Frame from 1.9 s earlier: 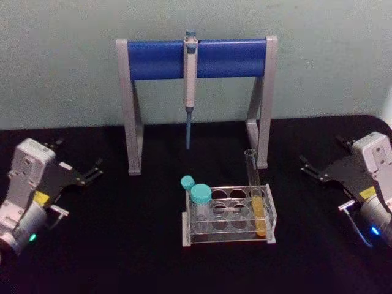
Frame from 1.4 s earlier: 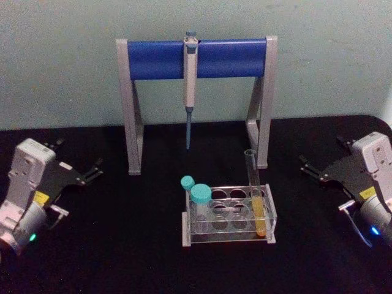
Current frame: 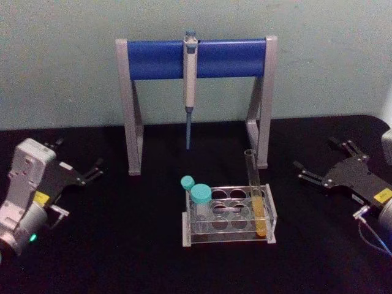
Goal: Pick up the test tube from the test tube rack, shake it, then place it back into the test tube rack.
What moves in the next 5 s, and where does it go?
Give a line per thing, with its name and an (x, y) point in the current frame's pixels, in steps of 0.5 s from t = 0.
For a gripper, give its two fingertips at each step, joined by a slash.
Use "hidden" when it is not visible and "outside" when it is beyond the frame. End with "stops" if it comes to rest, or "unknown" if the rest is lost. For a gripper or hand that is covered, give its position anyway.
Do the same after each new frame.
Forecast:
glass test tube with yellow liquid: (255, 193) (255, 193) (255, 193) (255, 193) (255, 193) (255, 193) (257, 192) (259, 191) (259, 190) (269, 148) (271, 125)
robot's right gripper: (296, 163)/(330, 139) (264, 178)/(292, 150) (246, 181)/(272, 155) (243, 181)/(268, 157) (242, 182)/(267, 157) (243, 180)/(266, 158) (249, 174)/(260, 163) (252, 172)/(259, 166) (252, 172)/(259, 166) (267, 129)/(274, 123) (272, 100)/(279, 95)

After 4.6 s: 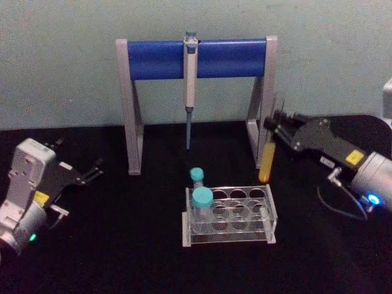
glass test tube with yellow liquid: (271, 137) (270, 123) (269, 108) (252, 114) (266, 146) (290, 124) (274, 137) (274, 146) (285, 123) (268, 128) (280, 127)
robot's right gripper: (270, 116)/(277, 111) (273, 98)/(280, 92) (269, 88)/(277, 83) (253, 96)/(259, 90) (265, 128)/(271, 120) (287, 106)/(295, 99) (271, 104)/(277, 98) (272, 127)/(278, 120) (282, 105)/(290, 99) (271, 109)/(277, 103) (282, 120)/(289, 113)

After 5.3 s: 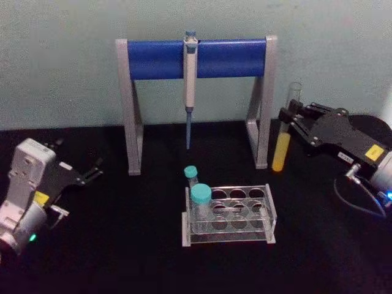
glass test tube with yellow liquid: (287, 127) (268, 126) (263, 139) (271, 135) (268, 135) (267, 136) (265, 139) (262, 146) (256, 158) (247, 166) (251, 167)
robot's right gripper: (285, 108)/(292, 102) (268, 107)/(275, 101) (262, 124)/(268, 117) (267, 117)/(274, 110) (267, 118)/(273, 110) (266, 119)/(272, 112) (264, 120)/(270, 113) (262, 129)/(267, 122) (252, 142)/(257, 135) (244, 149)/(249, 142) (249, 149)/(254, 142)

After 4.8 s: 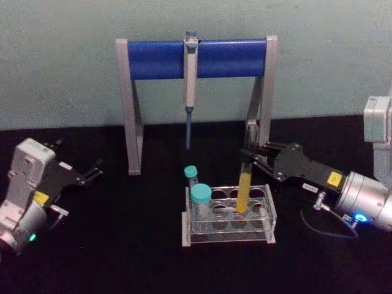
glass test tube with yellow liquid: (247, 167) (257, 168) (263, 172) (262, 181) (261, 187) (259, 191) (260, 192) (260, 192) (260, 193) (258, 193) (256, 193)
robot's right gripper: (245, 150)/(249, 143) (256, 149)/(261, 142) (259, 154)/(264, 147) (258, 163)/(263, 157) (257, 169)/(262, 162) (255, 174)/(260, 167) (255, 175)/(260, 168) (255, 175)/(260, 168) (255, 175)/(260, 168) (250, 179)/(262, 164) (246, 185)/(267, 159)

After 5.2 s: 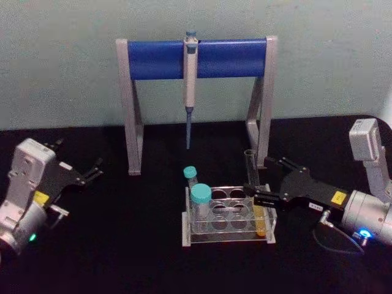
robot's right gripper: (246, 185)/(267, 159) (247, 184)/(267, 158) (259, 157)/(283, 131) (289, 126)/(321, 109) (286, 139)/(319, 127) (283, 150)/(316, 139) stops

